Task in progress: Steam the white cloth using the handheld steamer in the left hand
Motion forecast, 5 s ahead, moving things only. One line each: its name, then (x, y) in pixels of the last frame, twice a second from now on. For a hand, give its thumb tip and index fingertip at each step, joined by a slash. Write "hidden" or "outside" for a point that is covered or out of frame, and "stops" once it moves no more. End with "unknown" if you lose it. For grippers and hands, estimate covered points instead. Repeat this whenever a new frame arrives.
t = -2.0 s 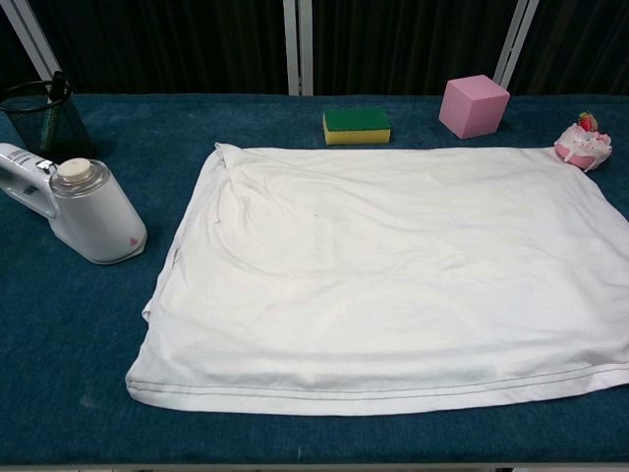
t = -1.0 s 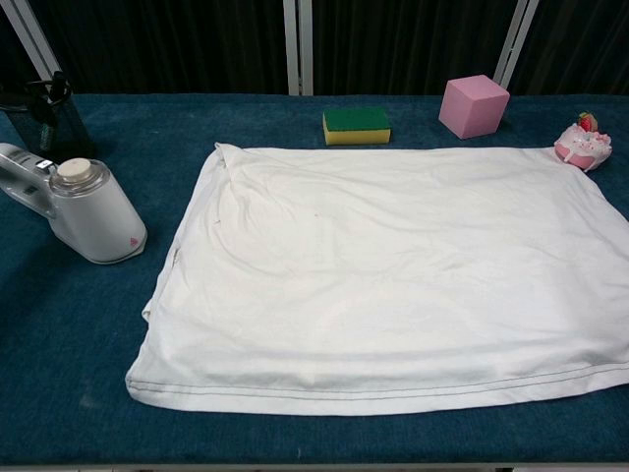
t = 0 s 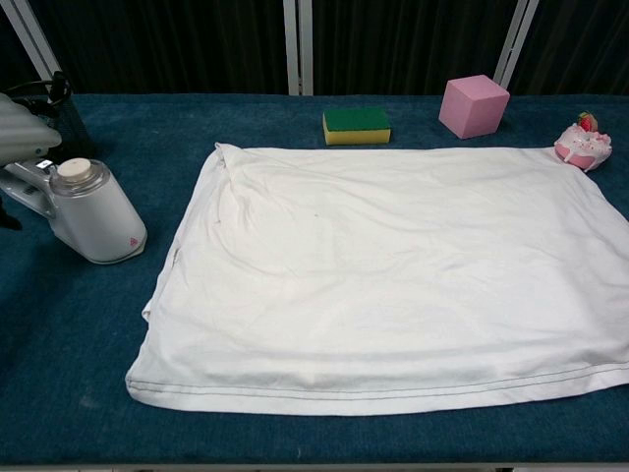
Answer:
white handheld steamer: (81, 205) (81, 205) (77, 211) (77, 215) (72, 188) (110, 148) (214, 161) (275, 203) (268, 202) (232, 168) (282, 179)
left robot hand: (21, 228)/(79, 153) (28, 234)/(90, 157) (34, 243)/(77, 172) (39, 241)/(67, 184) (40, 221)/(56, 166) (90, 192)/(95, 139) (185, 194)/(197, 141) (239, 222)/(271, 175) (237, 220)/(266, 174) (207, 195)/(226, 145) (257, 207)/(278, 156)
right robot hand: outside outside outside outside outside outside (622, 265)/(538, 244) (578, 293)/(493, 268) (567, 301)/(485, 274) (562, 300)/(481, 272) (561, 298)/(481, 272)

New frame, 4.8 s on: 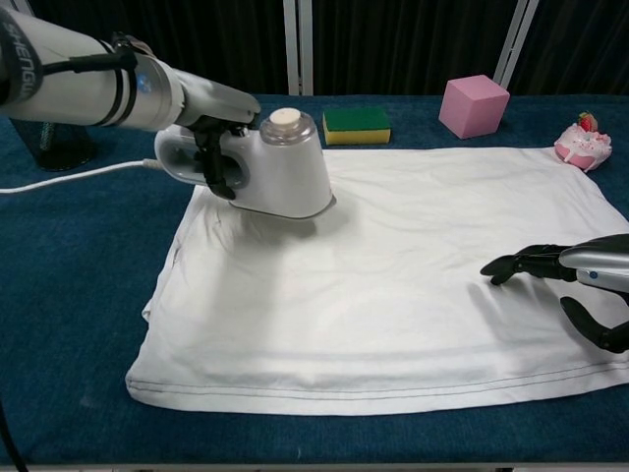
white handheld steamer: (255, 165) (322, 199) (260, 186) (214, 178) (258, 212) (268, 231) (214, 206) (133, 166) (102, 176) (96, 182) (95, 185)
left robot hand: (233, 198)/(252, 145) (292, 220)/(317, 173) (233, 210)/(255, 163) (189, 205)/(208, 156) (223, 236)/(250, 186) (232, 257)/(260, 207) (184, 233)/(206, 184) (118, 200)/(130, 147) (80, 211)/(87, 159) (60, 216)/(86, 153) (31, 204)/(73, 106)
right robot hand: (561, 299)/(481, 272) (560, 297)/(481, 270) (560, 296)/(481, 269) (559, 294)/(480, 267) (558, 293)/(479, 266) (557, 292)/(478, 264) (555, 291)/(477, 264) (561, 285)/(482, 258) (597, 178)/(541, 169) (620, 141)/(586, 127) outside

